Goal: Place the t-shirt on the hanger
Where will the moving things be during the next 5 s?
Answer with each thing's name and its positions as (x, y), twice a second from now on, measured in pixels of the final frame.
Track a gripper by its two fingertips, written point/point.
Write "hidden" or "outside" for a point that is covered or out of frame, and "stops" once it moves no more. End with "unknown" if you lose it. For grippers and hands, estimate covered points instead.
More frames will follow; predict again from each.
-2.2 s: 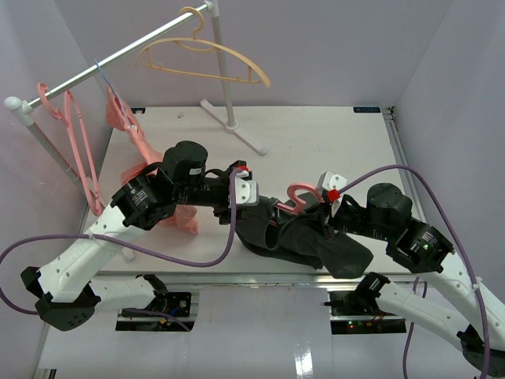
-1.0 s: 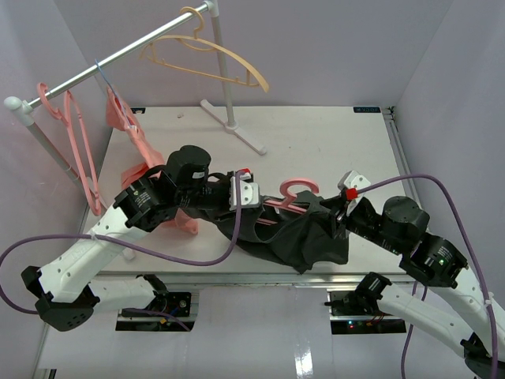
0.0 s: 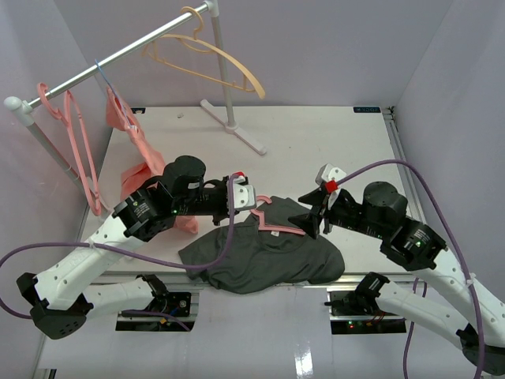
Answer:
dark grey t-shirt: (263, 251) (263, 251) (263, 251) (263, 251) (263, 251) (266, 249) (282, 246) (301, 234) (315, 223) (319, 218) (322, 215)
pink plastic hanger: (263, 230) (263, 230) (263, 230) (263, 230) (263, 230) (267, 227) (294, 218) (316, 199) (331, 181) (340, 174) (345, 171)
robot's left gripper: (253, 206)/(253, 206) (243, 175)/(246, 178) (217, 170)/(227, 178) (216, 176)/(229, 186) (216, 178)/(229, 188) (217, 179)/(229, 189) (221, 182)/(234, 193) (233, 198)/(243, 212) (237, 200)/(246, 217) (241, 200)/(248, 212) (239, 209)/(239, 209)
robot's right gripper: (287, 217)/(297, 199) (275, 210)/(283, 206) (249, 194)/(260, 191) (243, 206)/(255, 202) (245, 207)/(256, 203) (253, 206)/(255, 205) (279, 182)/(283, 182) (305, 164)/(309, 164) (318, 145)/(322, 144) (326, 140)/(330, 140) (338, 134)/(342, 134)

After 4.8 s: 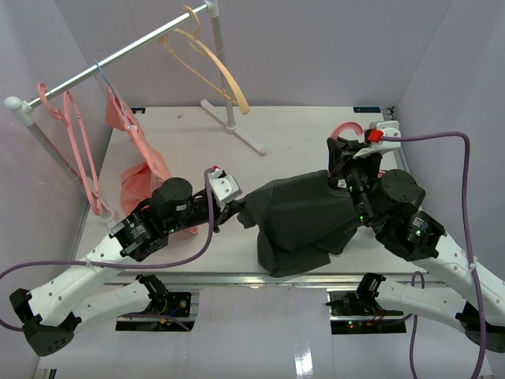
dark grey t-shirt: (322, 216) (322, 214) (322, 214) (320, 215) (312, 221) (310, 222) (309, 222) (311, 222) (310, 222) (309, 222) (307, 228)
pink plastic hanger: (345, 171) (345, 170) (345, 169) (343, 170) (333, 179) (332, 180) (332, 180) (335, 181) (334, 181) (333, 181) (322, 186)
robot's left gripper: (244, 207)/(244, 207) (237, 211)/(237, 211) (236, 214)/(236, 214) (234, 213)/(240, 221) (241, 156)/(255, 180) (288, 171)/(296, 190) (294, 176)/(301, 194) (295, 192)/(298, 200) (292, 190)/(297, 203) (301, 190)/(304, 198) (296, 203)/(296, 203)
robot's right gripper: (332, 137)/(336, 137) (340, 133)/(344, 133) (339, 133)/(343, 133) (340, 133)/(344, 133) (321, 147)/(326, 146) (321, 147)/(325, 146) (322, 146)/(326, 146) (322, 149)/(326, 148) (328, 147)/(332, 147) (323, 148)/(327, 147) (309, 158)/(331, 154)

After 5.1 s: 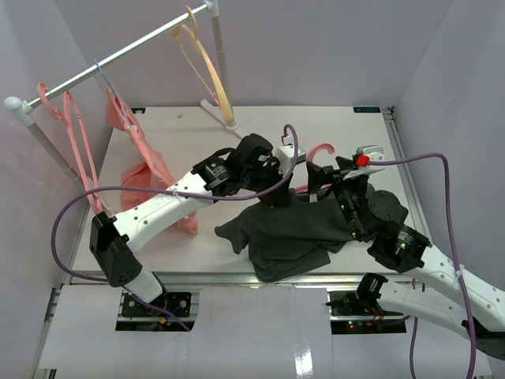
dark grey t-shirt: (306, 229) (254, 226) (239, 217) (226, 175) (214, 160) (190, 145) (176, 131) (170, 129) (167, 130) (166, 135) (166, 135)
pink plastic hanger: (319, 188) (241, 181) (207, 167) (197, 111) (180, 96) (158, 82) (151, 69) (149, 71) (145, 75) (142, 81) (141, 83)
robot's left gripper: (289, 203)/(289, 203) (232, 204)/(232, 204) (196, 200)/(196, 200) (208, 142)/(208, 142) (200, 130)/(200, 130) (174, 113)/(174, 113) (170, 98)/(170, 98) (160, 96)/(161, 96) (157, 104)/(158, 104) (158, 113)/(186, 102) (172, 95)/(202, 97)
robot's right gripper: (310, 161)/(337, 156) (344, 167)/(373, 167) (344, 169)/(374, 168) (340, 169)/(370, 169) (340, 169)/(370, 168) (339, 169)/(369, 168) (334, 172)/(363, 170) (332, 173)/(360, 170) (330, 173)/(358, 170) (329, 173)/(358, 170) (323, 174)/(353, 171)

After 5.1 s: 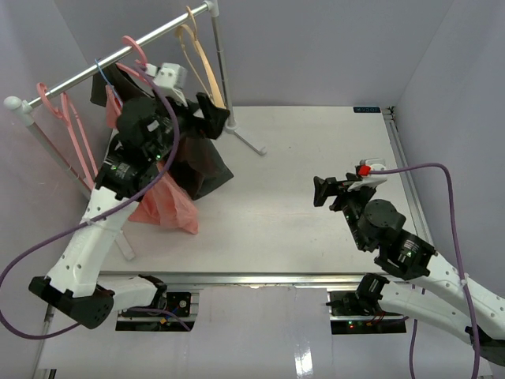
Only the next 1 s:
robot's left gripper: (203, 106)/(230, 113) (239, 176)/(261, 187) (231, 197)/(253, 209)
robot's right gripper: (315, 177)/(346, 173) (308, 188)/(337, 185) (308, 198)/(335, 194)

